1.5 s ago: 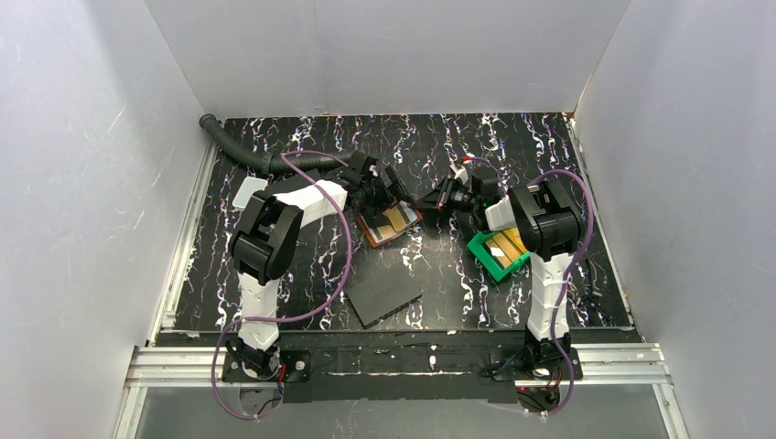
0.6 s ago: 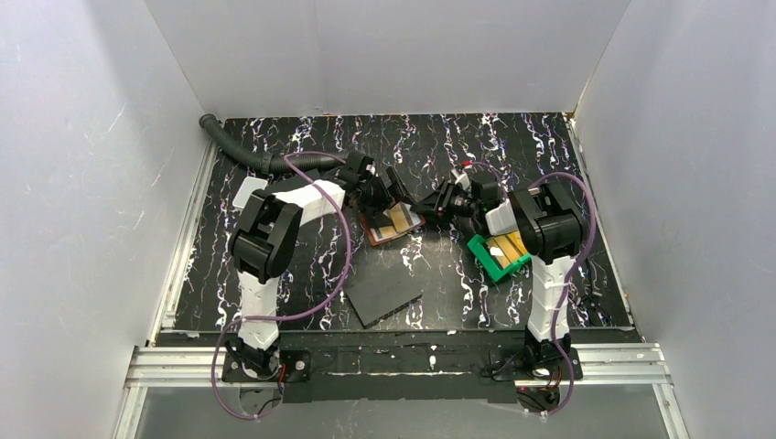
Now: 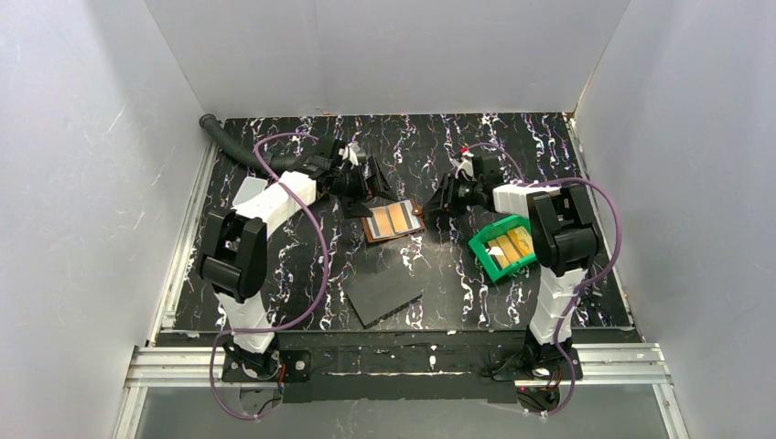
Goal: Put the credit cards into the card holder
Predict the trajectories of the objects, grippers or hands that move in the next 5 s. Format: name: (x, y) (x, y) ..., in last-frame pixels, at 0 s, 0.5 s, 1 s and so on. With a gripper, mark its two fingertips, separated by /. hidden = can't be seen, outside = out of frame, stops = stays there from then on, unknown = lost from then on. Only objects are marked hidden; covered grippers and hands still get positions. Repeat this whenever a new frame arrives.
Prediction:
robot's left gripper: (372, 214)/(396, 199) (365, 238)/(385, 226) (367, 240)/(380, 233) (368, 240)/(380, 233) (368, 240)/(380, 233) (368, 240)/(380, 234) (363, 241)/(377, 234) (359, 239)/(370, 233) (362, 240)/(372, 234) (362, 239)/(373, 233) (379, 203)/(387, 199)
robot's right gripper: (422, 210)/(428, 213) (416, 219)/(419, 220) (411, 218)/(415, 219) (411, 217)/(416, 218) (405, 218)/(410, 219) (390, 215)/(396, 217) (397, 216)/(403, 220) (407, 217)/(415, 221) (400, 216)/(408, 221) (389, 215)/(396, 221) (408, 215)/(412, 218)

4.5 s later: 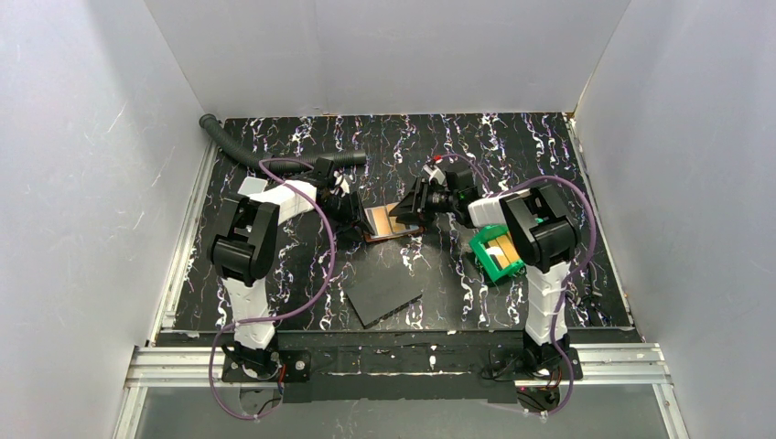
robot's left gripper: (363, 240)/(373, 234) (364, 216)/(376, 210) (394, 217)/(397, 215) (392, 221)/(395, 220) (392, 222)/(394, 220) (392, 222)/(394, 221) (386, 222)/(398, 214) (337, 207)/(352, 194) (311, 209)/(331, 196) (375, 206)/(392, 193) (379, 208)/(395, 197)
robot's right gripper: (390, 213)/(396, 218) (402, 215)/(409, 219) (411, 217)/(413, 218) (411, 220)/(416, 222) (412, 218)/(418, 221) (407, 217)/(411, 218) (403, 219)/(403, 219) (385, 216)/(388, 215) (396, 206)/(408, 205) (497, 207)/(518, 195) (513, 251)/(529, 238)

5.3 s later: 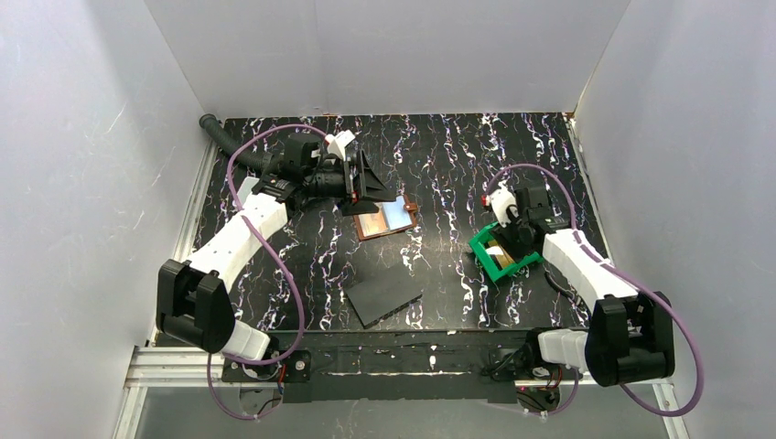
robot's left gripper: (379, 209)/(395, 197) (373, 207)/(387, 194) (370, 207)/(384, 193) (369, 205)/(382, 191) (367, 205)/(380, 191) stops
robot's right gripper: (514, 252)/(529, 239) (510, 247)/(526, 233) (515, 237)/(516, 235) (524, 230)/(524, 230) (519, 236)/(519, 236) (517, 238)/(517, 238) (517, 237)/(517, 237) (514, 238)/(514, 238) (515, 240)/(515, 239) (514, 249)/(522, 240) (516, 253)/(523, 245)

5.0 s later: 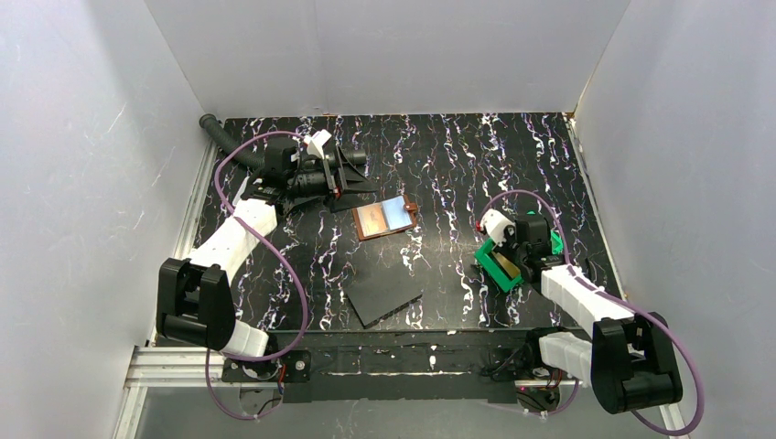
green bin with cards: (517, 255) (517, 255) (515, 255) (518, 254) (521, 253) (523, 250) (523, 250) (519, 247) (511, 243) (504, 238) (500, 234)
robot's left gripper: (365, 202)/(377, 187) (365, 201)/(377, 187) (364, 201)/(376, 187) (364, 201)/(376, 187) (364, 202)/(376, 187) (364, 201)/(376, 186) (364, 201)/(376, 186) (365, 201)/(376, 186) (365, 203)/(377, 188) (377, 217)/(393, 205) (401, 210)/(419, 200)
robot's right gripper: (519, 249)/(522, 246) (521, 239)/(521, 239) (516, 236)/(522, 230) (524, 252)/(534, 243) (527, 245)/(536, 238) (532, 233)/(540, 227) (528, 231)/(537, 225) (524, 239)/(534, 230) (504, 246)/(514, 236) (481, 234)/(492, 228) (494, 218)/(512, 211)

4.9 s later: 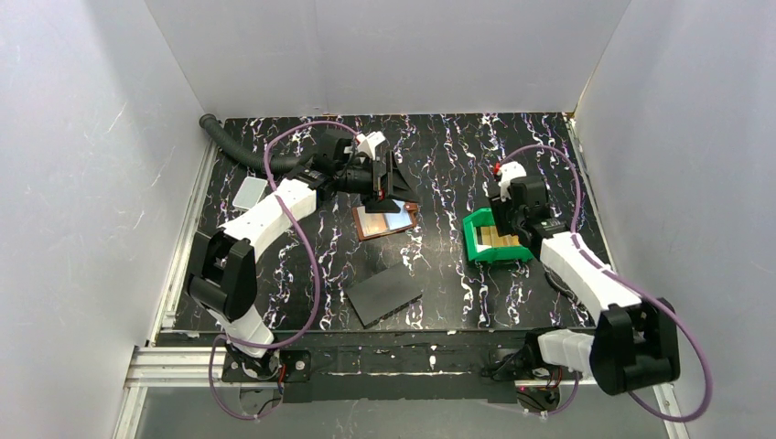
green bin with cards: (500, 234) (500, 235) (497, 239) (503, 250) (508, 258) (510, 258) (512, 257) (512, 257) (514, 254) stops
robot's right gripper: (502, 222)/(519, 216) (498, 229)/(529, 225) (488, 253)/(511, 233) (505, 253)/(521, 234) (512, 255)/(522, 242) (517, 253)/(526, 241) (519, 249)/(526, 241) (520, 249)/(528, 238) (523, 244)/(531, 235) (527, 231)/(531, 227) (527, 227)/(529, 226)

